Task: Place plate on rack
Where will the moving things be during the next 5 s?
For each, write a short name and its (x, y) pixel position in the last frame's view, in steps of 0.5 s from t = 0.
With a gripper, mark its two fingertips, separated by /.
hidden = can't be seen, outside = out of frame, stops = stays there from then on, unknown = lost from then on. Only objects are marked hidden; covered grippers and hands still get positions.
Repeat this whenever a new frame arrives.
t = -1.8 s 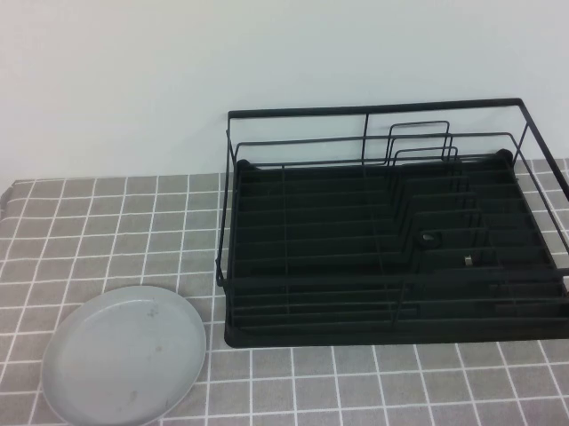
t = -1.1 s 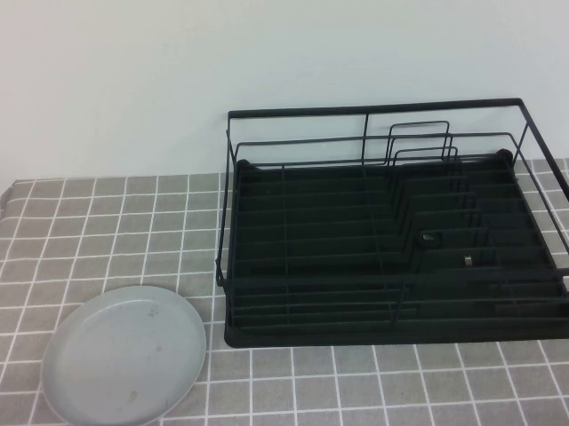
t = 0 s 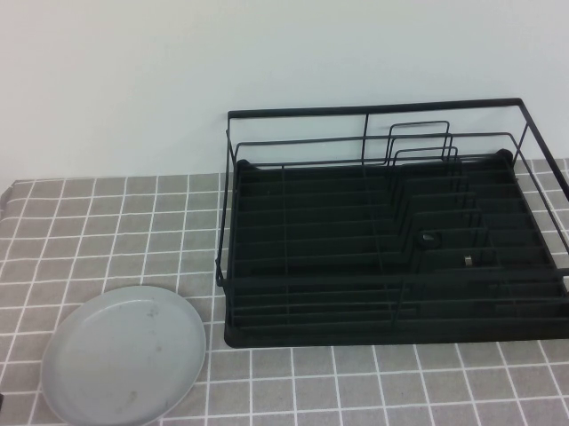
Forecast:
grey round plate: (124, 357) (124, 357) (124, 357) (124, 357) (124, 357) (124, 357) (124, 357) (124, 357) (123, 352) (121, 343) (108, 270)
robot's left gripper: outside outside outside outside outside (34, 192)/(34, 192) outside (4, 314)/(30, 304) (36, 335)/(59, 326) (58, 351)/(58, 351) (28, 277)/(28, 277)
robot's right gripper: outside outside outside outside outside outside (507, 233)/(507, 233) (485, 243)/(485, 243) (481, 242)/(481, 242) stops

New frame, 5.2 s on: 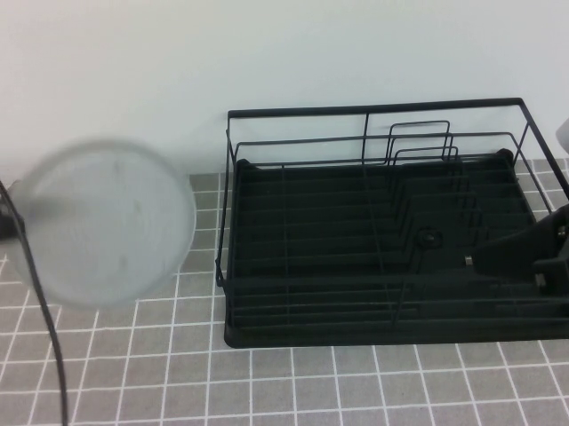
grey round plate: (100, 223) (191, 181) (268, 186) (344, 192) (371, 216) (437, 148) (446, 114) (437, 104) (427, 137) (427, 165) (429, 166)
robot's left gripper: (13, 207)/(13, 207) (93, 142)/(93, 142) (197, 143)/(197, 143) (259, 121)/(267, 122) (250, 108)/(277, 109) (236, 221)/(237, 221) (221, 198)/(221, 198) (190, 207)/(191, 207) (189, 212)/(189, 212) (188, 214)/(188, 214) (172, 228)/(172, 228)
robot's right gripper: (471, 249)/(471, 248) (422, 193)/(437, 194) (421, 190)/(434, 191) (432, 195)/(432, 195) (441, 203)/(441, 203) (514, 143)/(515, 143) (540, 27)/(540, 26) (471, 56)/(471, 56) (460, 93)/(461, 93) (459, 128)/(462, 104) (466, 111)/(478, 79)

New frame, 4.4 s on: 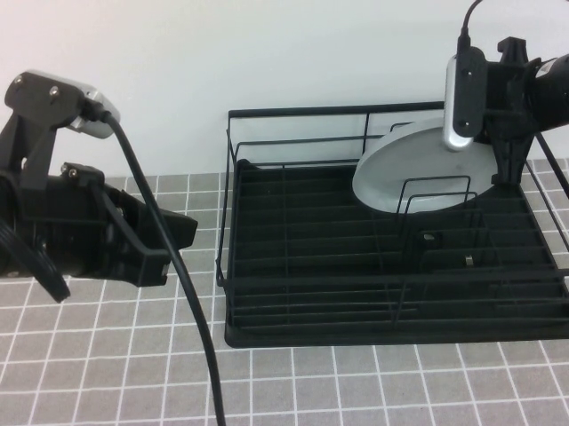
robot's left gripper: (188, 214)/(188, 214) (180, 223)/(180, 223) (171, 242)/(171, 242) (67, 328)/(67, 328) (64, 392)/(65, 392) (66, 394)/(66, 394) (33, 377)/(33, 377) outside outside stops
robot's right gripper: (460, 123)/(461, 109) (461, 120)/(471, 83) (520, 42)/(521, 41) outside outside outside outside outside outside outside outside

